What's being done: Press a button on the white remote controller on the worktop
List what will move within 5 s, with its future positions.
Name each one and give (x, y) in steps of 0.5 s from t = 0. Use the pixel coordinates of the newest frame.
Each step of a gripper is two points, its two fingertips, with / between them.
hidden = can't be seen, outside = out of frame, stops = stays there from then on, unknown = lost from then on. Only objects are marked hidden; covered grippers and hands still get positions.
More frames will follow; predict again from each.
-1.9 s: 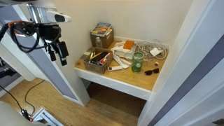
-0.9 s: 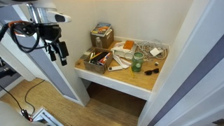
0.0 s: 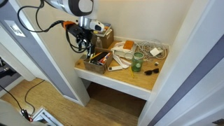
gripper: (89, 58)/(81, 51) (97, 52)/(93, 47) (105, 53)/(104, 52) (109, 56)/(109, 56) (109, 57)/(109, 57) (110, 64)/(110, 63) (113, 65)/(113, 65) (114, 67)/(114, 66) (114, 68)/(114, 68) stops

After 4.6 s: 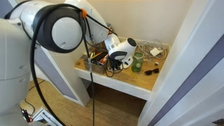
gripper: (114, 68)/(114, 68) (115, 68)/(115, 68) (115, 68)/(115, 68) (115, 69)/(115, 68) (115, 67)/(115, 67) (115, 60)/(115, 60) (117, 57)/(115, 53) (119, 51)/(110, 45) (115, 49)/(105, 45) stops

